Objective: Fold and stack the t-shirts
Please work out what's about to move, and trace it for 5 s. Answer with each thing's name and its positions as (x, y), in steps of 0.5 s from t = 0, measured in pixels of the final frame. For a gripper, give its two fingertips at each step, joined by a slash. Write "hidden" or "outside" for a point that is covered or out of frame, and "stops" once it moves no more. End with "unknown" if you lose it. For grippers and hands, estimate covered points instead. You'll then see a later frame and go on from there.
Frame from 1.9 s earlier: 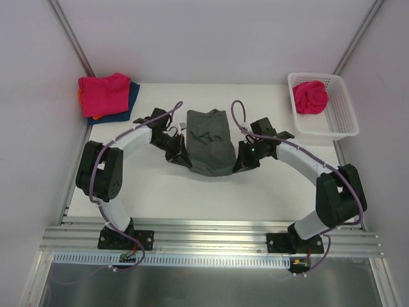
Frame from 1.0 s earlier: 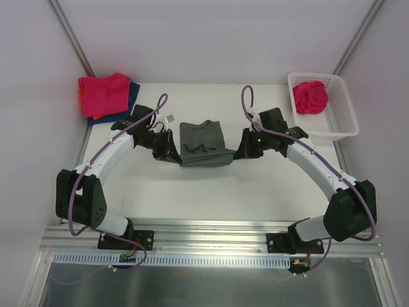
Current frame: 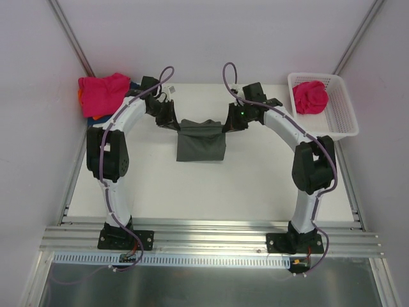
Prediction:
dark grey t-shirt: (201, 141) (199, 135) (199, 131) (200, 130) (201, 129) (202, 127) (202, 127) (203, 130) (202, 137) stops
robot's left gripper: (179, 129)/(179, 129) (180, 120)/(181, 119) (166, 118)/(184, 116) (151, 104)/(173, 103) (147, 119)/(169, 118) (179, 137)/(197, 137) (193, 128)/(209, 127) (196, 138)/(211, 137) (193, 149)/(209, 149) (191, 117)/(208, 120) (168, 115)/(186, 113)
robot's right gripper: (223, 131)/(223, 131) (221, 124)/(221, 124) (216, 122)/(226, 123) (198, 115)/(207, 115) (195, 124)/(204, 126) (201, 116)/(210, 118) (201, 117)/(210, 120) (201, 115)/(211, 118) (202, 111)/(211, 114) (206, 97)/(216, 100) (206, 115)/(216, 119)

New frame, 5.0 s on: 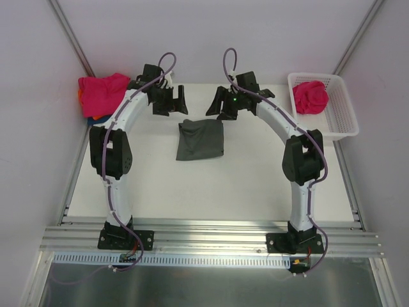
dark grey t-shirt: (201, 139) (201, 139) (201, 139) (201, 139) (201, 139) (201, 139) (201, 138) (187, 130) (158, 118) (121, 102) (115, 93)
robot's left gripper: (170, 115)/(188, 113) (170, 126)/(186, 120) (175, 127)/(187, 119) (188, 132)/(197, 123) (190, 135)/(195, 129) (192, 129)/(194, 128) (193, 126)/(194, 126) (186, 113)/(186, 113) (150, 104)/(151, 104) (117, 86)/(118, 86) (102, 77)/(103, 77)
robot's right gripper: (207, 115)/(217, 119) (200, 137)/(210, 140) (201, 144)/(212, 146) (201, 144)/(211, 146) (201, 143)/(211, 146) (201, 144)/(212, 146) (201, 143)/(212, 146) (204, 132)/(216, 134) (215, 133)/(226, 135) (217, 135)/(228, 137) (220, 138)/(232, 140)

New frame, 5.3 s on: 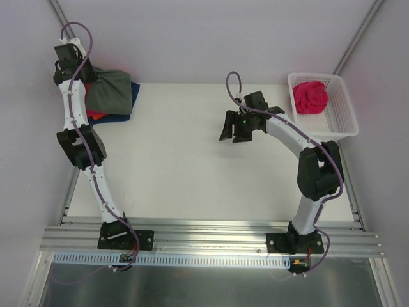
dark grey t-shirt: (109, 91) (105, 88) (102, 89) (101, 93) stops
robot's left gripper: (95, 77)/(96, 76) (88, 77)/(89, 76) (80, 73)/(81, 72) (86, 85)/(88, 85) (76, 82)/(97, 77) (106, 62)/(130, 60) (104, 83)/(127, 80) (101, 90)/(121, 87) (104, 93)/(121, 90) (105, 92)/(118, 90) (116, 91)/(119, 90)
robot's right gripper: (220, 139)/(232, 141) (219, 142)/(231, 144) (218, 143)/(231, 144) (217, 145)/(230, 146) (215, 146)/(228, 147) (230, 122)/(243, 124) (249, 117)/(262, 121) (250, 124)/(264, 128) (246, 129)/(259, 132) stops

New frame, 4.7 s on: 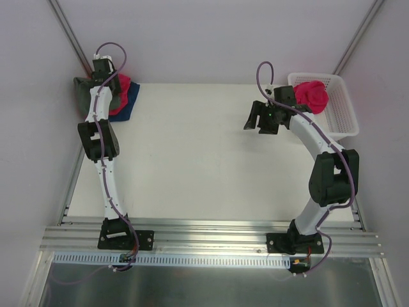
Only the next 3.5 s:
robot's left gripper: (108, 92)/(116, 90) (118, 91)/(121, 90) (109, 88)/(126, 87) (89, 85)/(107, 82) (74, 95)/(92, 92) (74, 98)/(94, 93) (69, 41)/(99, 35) (116, 88)/(142, 87)
robot's right gripper: (245, 128)/(259, 132) (243, 129)/(258, 132) (243, 128)/(257, 132) (241, 128)/(256, 131) (237, 130)/(251, 132) (233, 122)/(249, 123) (242, 102)/(260, 103) (272, 105)/(297, 105)

